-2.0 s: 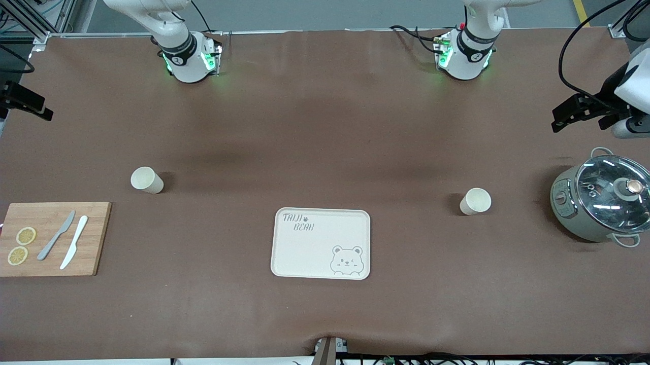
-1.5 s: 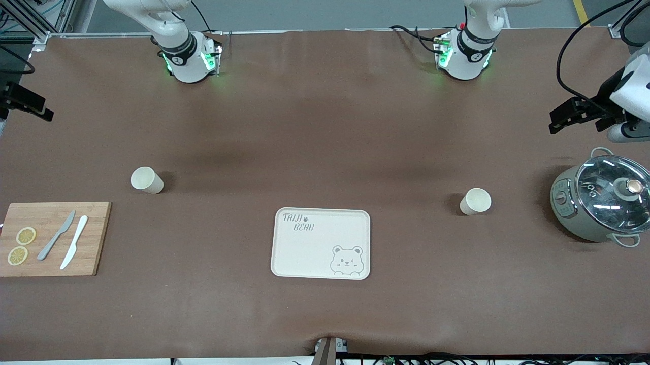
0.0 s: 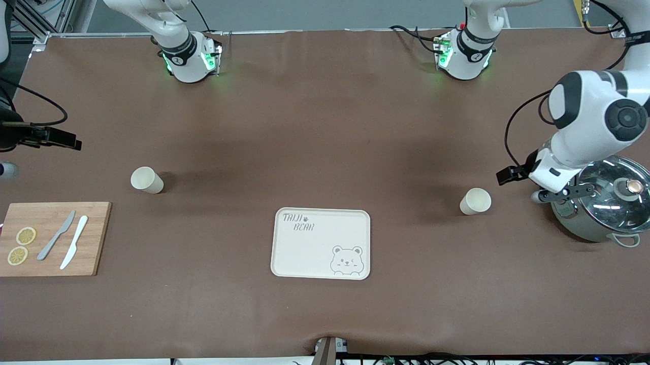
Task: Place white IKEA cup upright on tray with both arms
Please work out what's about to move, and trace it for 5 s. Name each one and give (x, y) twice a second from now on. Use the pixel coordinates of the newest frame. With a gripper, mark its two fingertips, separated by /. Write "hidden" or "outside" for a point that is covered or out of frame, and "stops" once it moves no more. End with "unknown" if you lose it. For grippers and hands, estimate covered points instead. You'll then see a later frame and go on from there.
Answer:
white cup: (147, 180) (147, 180) (147, 180) (147, 180) (147, 180) (147, 180) (147, 180) (146, 180) (148, 186) (203, 203) (247, 213)
white cup: (475, 201) (475, 201) (476, 199) (477, 202) (449, 211) (393, 221) (360, 227) (349, 229) stops
robot's left gripper: (501, 183)/(531, 178) (484, 193)/(510, 190) (483, 197)/(498, 195) (486, 202)/(489, 201) (458, 211)/(461, 211) (401, 218)/(403, 217) (367, 226)/(369, 225) (352, 226)/(362, 221) (371, 239)/(396, 223) (438, 227)/(466, 209) (522, 211)/(550, 190)
robot's right gripper: (42, 144)/(80, 146) (52, 151)/(88, 153) (63, 148)/(96, 152) (86, 159)/(117, 162) (99, 168)/(128, 170) (110, 172)/(134, 174) (127, 175)/(139, 176) (132, 176)/(133, 176) (134, 181)/(135, 181) (191, 197)/(191, 197) (240, 205)/(241, 205)

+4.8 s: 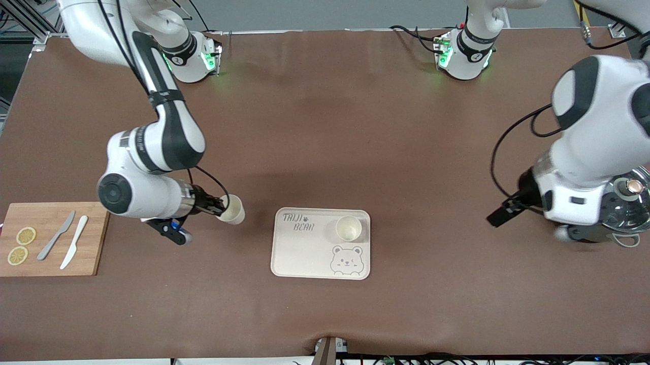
white cup: (231, 210) (268, 217) (291, 221) stops
robot's left gripper: (492, 221)/(519, 200) (555, 198)/(588, 181) (594, 179)/(630, 164) (605, 163)/(645, 151) (617, 153)/outside (607, 149)/outside (567, 139)/(611, 135) (564, 112)/(610, 108) (561, 110)/(606, 109) (558, 115)/(603, 113) (557, 116)/(602, 114)
robot's right gripper: (220, 202)/(221, 202) (262, 209)/(262, 209) (286, 213)/(286, 214) (283, 211)/(288, 216) (274, 206)/(293, 224) (240, 194)/(262, 215) (186, 192)/(205, 218) (130, 191)/(153, 210) (57, 174)/(92, 183) (23, 152)/(66, 151) (20, 133)/(64, 130)

